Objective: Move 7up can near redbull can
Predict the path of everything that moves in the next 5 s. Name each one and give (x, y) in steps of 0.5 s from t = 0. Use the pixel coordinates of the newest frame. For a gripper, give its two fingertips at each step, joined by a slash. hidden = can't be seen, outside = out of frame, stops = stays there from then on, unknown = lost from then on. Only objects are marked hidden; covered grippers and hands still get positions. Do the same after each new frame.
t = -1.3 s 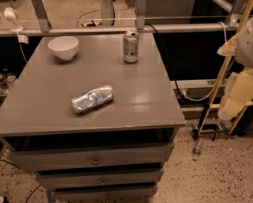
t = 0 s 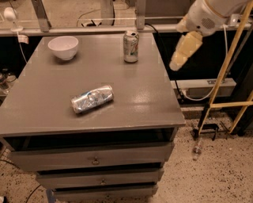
7up can: (131, 47) (131, 47) (131, 47) (131, 47) (131, 47) (131, 47) (131, 47) (130, 47) (126, 46) (120, 46) (113, 56)
robot gripper: (173, 68)/(178, 29) (168, 65)/(176, 28) (162, 61)/(174, 28) (148, 53)/(168, 28) (139, 50)/(160, 28) (132, 49)/(150, 30) (125, 47)/(140, 33) (120, 46)/(131, 35) (118, 44)/(125, 36) (111, 47)/(119, 36) (103, 57)/(111, 45)

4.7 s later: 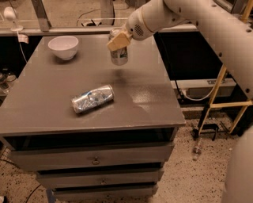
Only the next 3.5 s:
7up can: (118, 47) (112, 58) (109, 67) (110, 70) (109, 70) stops
robot gripper: (109, 48)/(117, 36) (102, 60)/(110, 47) (99, 69)/(107, 55) (100, 72)/(107, 58) (99, 73)/(106, 59) (97, 76)/(106, 56) (107, 77)/(117, 47) (117, 74)/(127, 40)

